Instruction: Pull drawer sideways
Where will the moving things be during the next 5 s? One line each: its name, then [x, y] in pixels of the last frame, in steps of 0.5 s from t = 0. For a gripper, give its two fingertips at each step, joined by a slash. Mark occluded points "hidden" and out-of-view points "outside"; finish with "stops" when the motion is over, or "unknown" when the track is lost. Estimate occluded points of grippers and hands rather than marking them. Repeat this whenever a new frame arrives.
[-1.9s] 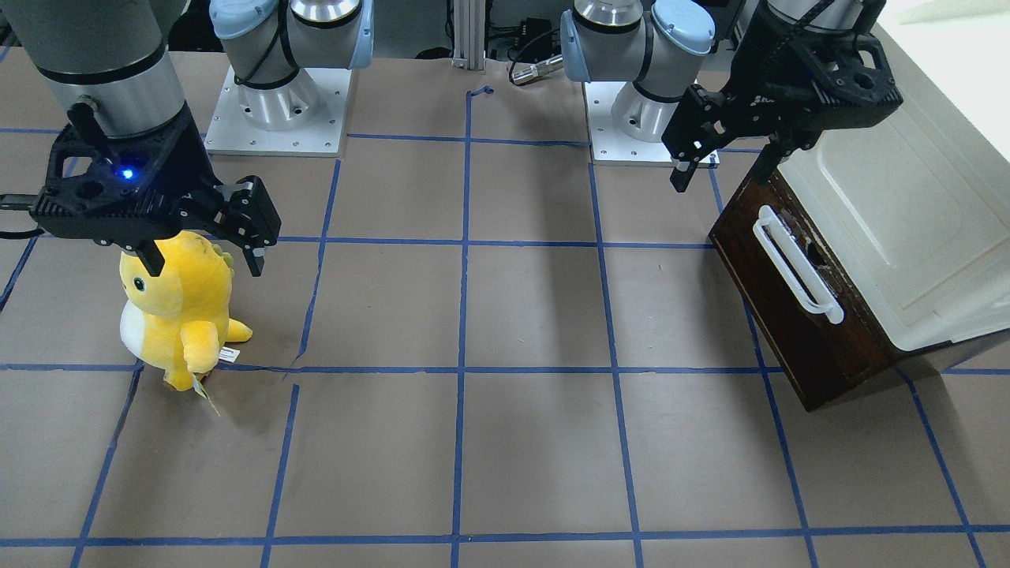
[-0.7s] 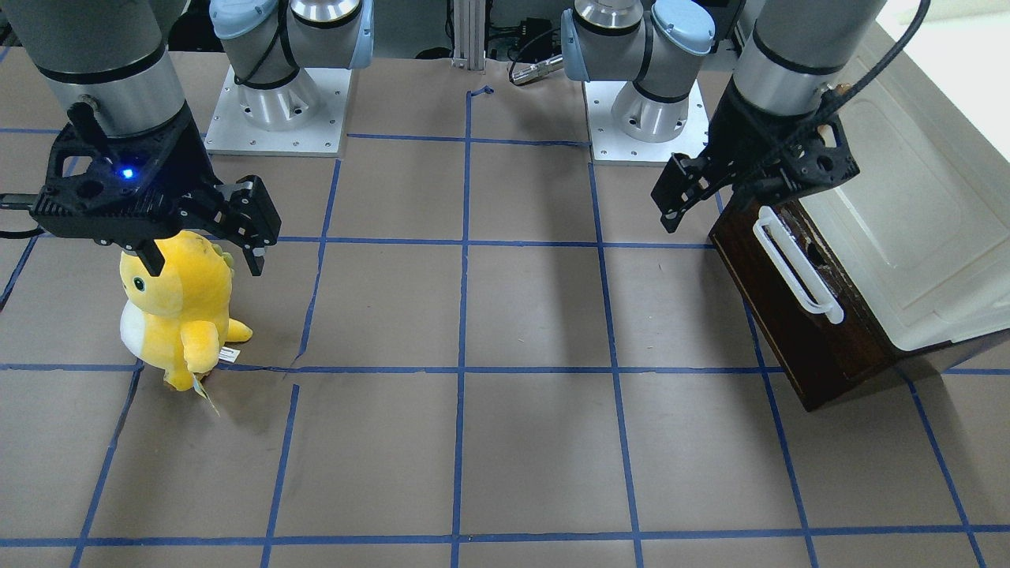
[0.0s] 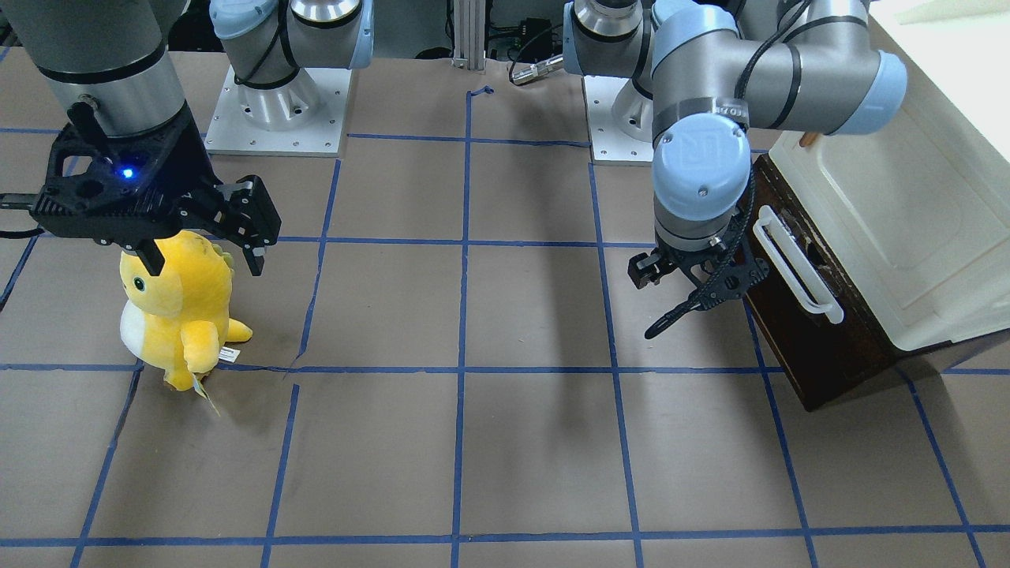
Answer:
robot's left gripper: [711, 246]/[656, 278] [739, 232]/[687, 263] [775, 230]/[727, 256] [784, 242]/[742, 262] [788, 246]/[753, 263] [782, 248]/[763, 257] [777, 250]/[766, 255] [785, 252]/[769, 260] [800, 249]/[779, 260] [793, 254]/[781, 260] [785, 257]/[773, 263]

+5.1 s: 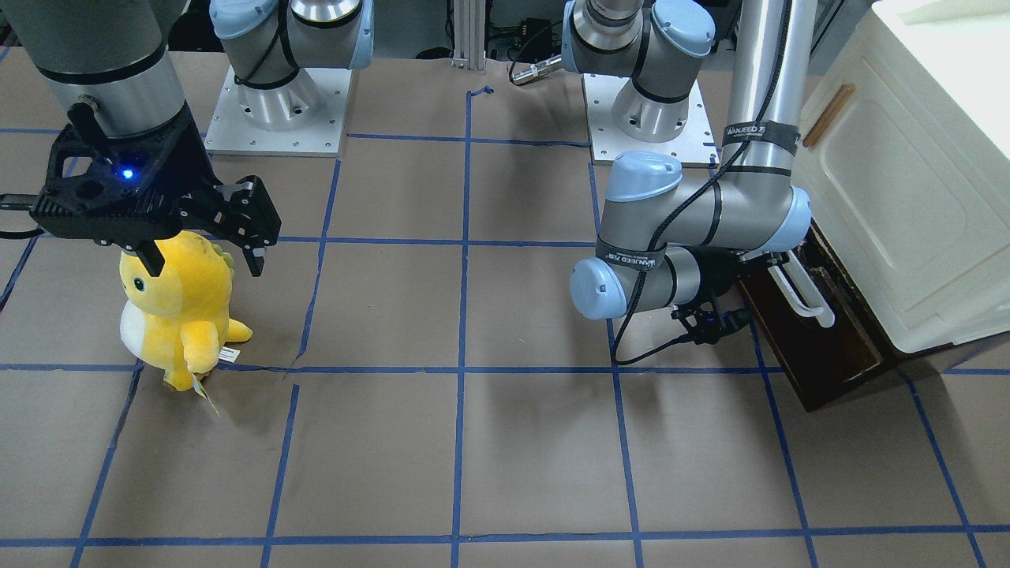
dark wooden drawer with white handle: [862, 275] [852, 276] [843, 278] [834, 281] [829, 281] [825, 281] [824, 281] [820, 282] [815, 283] [810, 283] [806, 283]
robot's left gripper: [783, 257]/[771, 263] [773, 258]/[761, 263] [764, 259]/[752, 265] [756, 260]/[745, 265] [749, 259]/[738, 265] [746, 260]/[736, 266] [746, 262]/[735, 267] [744, 264]/[734, 269] [741, 264]/[731, 269] [730, 263]/[720, 268] [726, 263]/[716, 268]

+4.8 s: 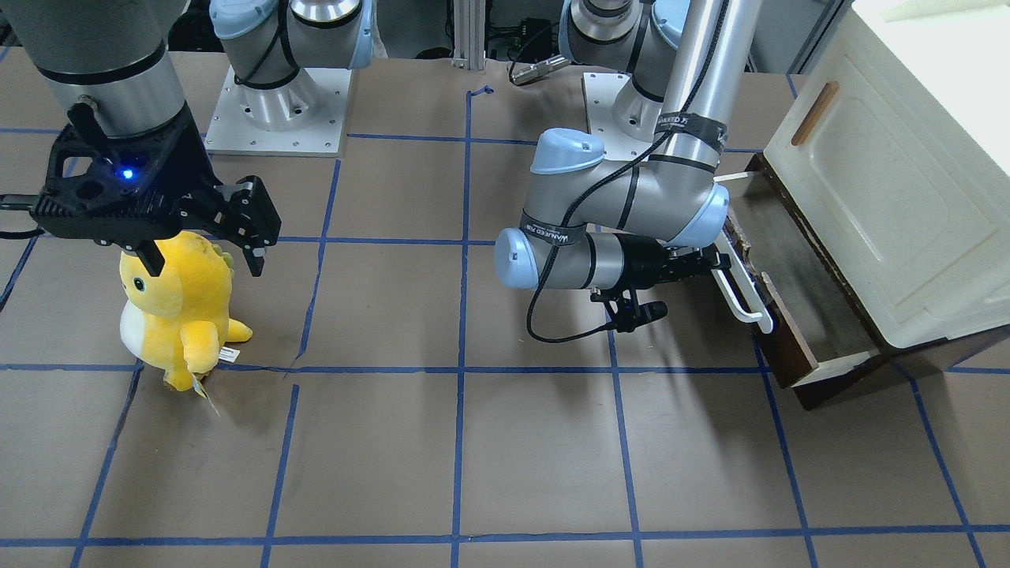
robot's left gripper: [727, 263]/[717, 268] [728, 264]/[718, 269] [729, 265]/[719, 270] [728, 265]/[718, 270] [726, 265]/[716, 270] [725, 265]/[715, 270] [743, 256]/[709, 273] [762, 246]/[709, 270] [767, 181]/[697, 206] [726, 135]/[652, 152] [728, 149]/[656, 158]

